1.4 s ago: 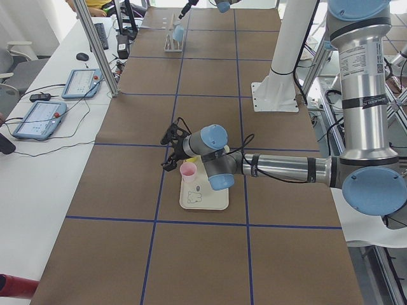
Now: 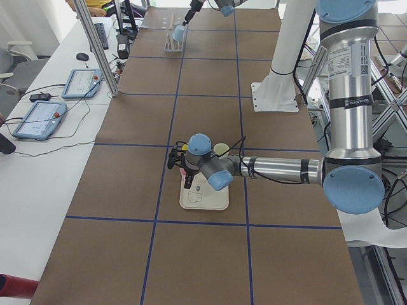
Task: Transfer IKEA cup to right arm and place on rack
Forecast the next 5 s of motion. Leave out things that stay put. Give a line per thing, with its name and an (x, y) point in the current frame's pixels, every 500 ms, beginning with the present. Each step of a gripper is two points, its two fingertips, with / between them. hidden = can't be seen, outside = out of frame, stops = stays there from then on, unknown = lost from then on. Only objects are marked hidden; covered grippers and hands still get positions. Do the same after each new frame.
pink cup: (188, 172) (187, 171) (186, 170) (184, 163) (183, 125) (182, 87) (181, 51) (189, 41) (192, 37) (195, 34) (199, 30)
robot's left gripper: (187, 185)/(191, 169) (189, 182)/(191, 174) (190, 178)/(190, 178) (181, 172)/(181, 172) (175, 136)/(175, 135) (177, 85)/(177, 85) (184, 59)/(184, 59) (192, 49)/(191, 48) (195, 43)/(195, 43) (199, 40)/(199, 40) (201, 38)/(201, 38)
robot's right gripper: (183, 27)/(186, 26) (183, 28)/(186, 26) (182, 28)/(185, 26) (181, 28)/(184, 26) (179, 34)/(184, 35) (184, 42)/(190, 49) (192, 35)/(199, 46) (195, 23)/(204, 38) (194, 23)/(204, 37) stops

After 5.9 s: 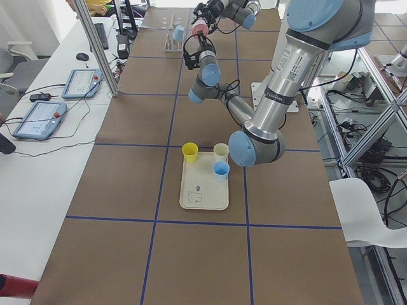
pink cup: (200, 28) (190, 28) (186, 20) (181, 17) (179, 17) (178, 17) (177, 19) (177, 20) (178, 21) stops
robot's left gripper: (203, 40)/(201, 34) (201, 46)/(197, 32) (198, 52)/(194, 37) (197, 54)/(194, 39) (197, 56)/(194, 41) (198, 56)/(194, 40) (197, 56)/(194, 40) (197, 56)/(194, 40) (191, 63)/(189, 47) (177, 102)/(181, 85) (173, 142)/(179, 125)
robot's right gripper: (192, 26)/(199, 37) (183, 25)/(190, 33) (179, 19)/(184, 22) (178, 14)/(180, 12) (179, 13)/(180, 9) (178, 14)/(179, 10) (176, 15)/(177, 11) (176, 16)/(178, 11) (175, 16)/(177, 11) (175, 16)/(178, 14) (176, 19)/(179, 17)

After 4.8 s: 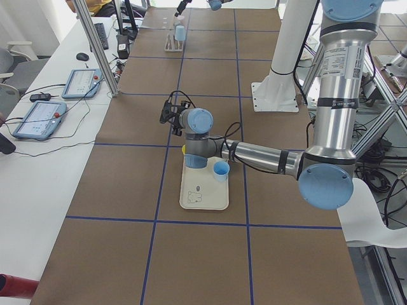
blue cup: (221, 171) (221, 171) (221, 171) (221, 171) (221, 171) (220, 170) (215, 164) (199, 146) (186, 116) (177, 69) (177, 47)
robot's left gripper: (174, 126)/(179, 109) (176, 163)/(180, 146) (195, 184)/(197, 166) (212, 185)/(212, 166) (218, 184)/(218, 167) (219, 180)/(219, 173) (221, 177)/(221, 177) (207, 160)/(207, 159) (182, 122)/(182, 122) (175, 74)/(175, 74) (181, 50)/(181, 50)
robot's right gripper: (175, 18)/(178, 16) (176, 20)/(179, 18) (176, 23)/(179, 21) (177, 24)/(179, 22) (177, 24)/(180, 22) (177, 24)/(180, 22) (177, 24)/(179, 22) (176, 23)/(178, 22) (174, 26)/(178, 27) (175, 26)/(182, 32) (180, 21)/(189, 31)

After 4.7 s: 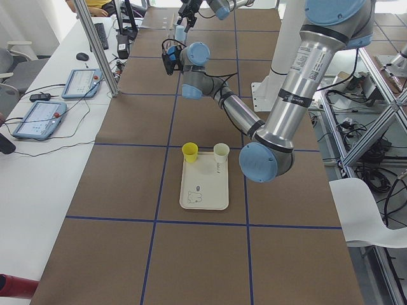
blue cup: (174, 53) (179, 44) (183, 34) (186, 30) (187, 28) (189, 26) (189, 24) (189, 23) (186, 23) (179, 24) (172, 22)
robot's left gripper: (177, 63)/(177, 63) (182, 48)/(182, 48) (186, 41)/(186, 41) (190, 35)/(190, 35) (191, 33)/(191, 32) (191, 32)/(191, 32) (192, 33)/(191, 31) (194, 39)/(188, 25) (189, 41)/(183, 25) (176, 54)/(169, 36) (172, 65)/(167, 47)
robot's right gripper: (178, 26)/(185, 33) (179, 18)/(190, 30) (180, 16)/(191, 30) (180, 17)/(192, 30) (180, 17)/(192, 31) (180, 18)/(191, 30) (181, 20)/(190, 30) (181, 20)/(190, 30) (180, 20)/(189, 30) (174, 20)/(181, 29) (162, 20)/(167, 22)

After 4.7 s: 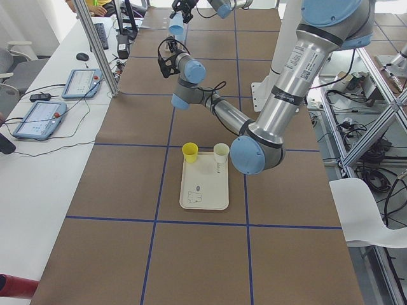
blue cup: (177, 24) (170, 21) (163, 18) (162, 19) (163, 20) (163, 22) (164, 26) (164, 29) stops
robot's left gripper: (174, 60)/(169, 42) (172, 66)/(167, 48) (171, 68)/(166, 50) (171, 68)/(166, 50) (171, 68)/(166, 49) (171, 67)/(166, 48) (172, 66)/(167, 47) (172, 68)/(167, 49) (173, 90)/(172, 71) (179, 130)/(183, 111) (199, 155)/(201, 137)
robot's right gripper: (170, 20)/(177, 28) (159, 19)/(163, 19) (156, 18)/(159, 14) (158, 20)/(161, 15) (158, 21)/(161, 16) (159, 23)/(161, 18) (159, 24)/(162, 20) (159, 28)/(162, 22) (159, 27)/(162, 22) (160, 24)/(163, 20) (161, 20)/(165, 16)

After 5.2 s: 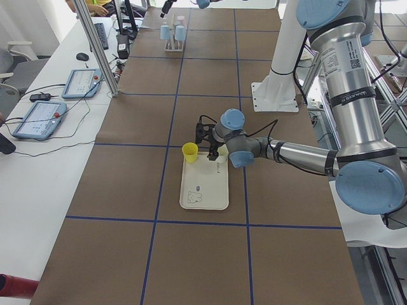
cream cup: (221, 152) (221, 152) (221, 152) (220, 152) (219, 151) (213, 138) (201, 111) (190, 85) (178, 58) (175, 43) (179, 37)
robot's left gripper: (209, 157)/(210, 140) (220, 162)/(219, 145) (222, 163)/(221, 150) (222, 162)/(222, 156) (221, 160)/(221, 159) (214, 150)/(214, 149) (202, 128)/(202, 128) (191, 90)/(191, 90) (179, 60)/(179, 60) (177, 48)/(177, 48) (182, 43)/(181, 42)
robot's right gripper: (162, 19)/(165, 16) (162, 20)/(166, 16) (163, 21)/(166, 17) (163, 21)/(166, 17) (162, 20)/(166, 17) (162, 20)/(166, 17) (163, 19)/(167, 16) (170, 24)/(175, 24) (181, 25)/(189, 31) (188, 23)/(196, 34) (189, 20)/(198, 34)

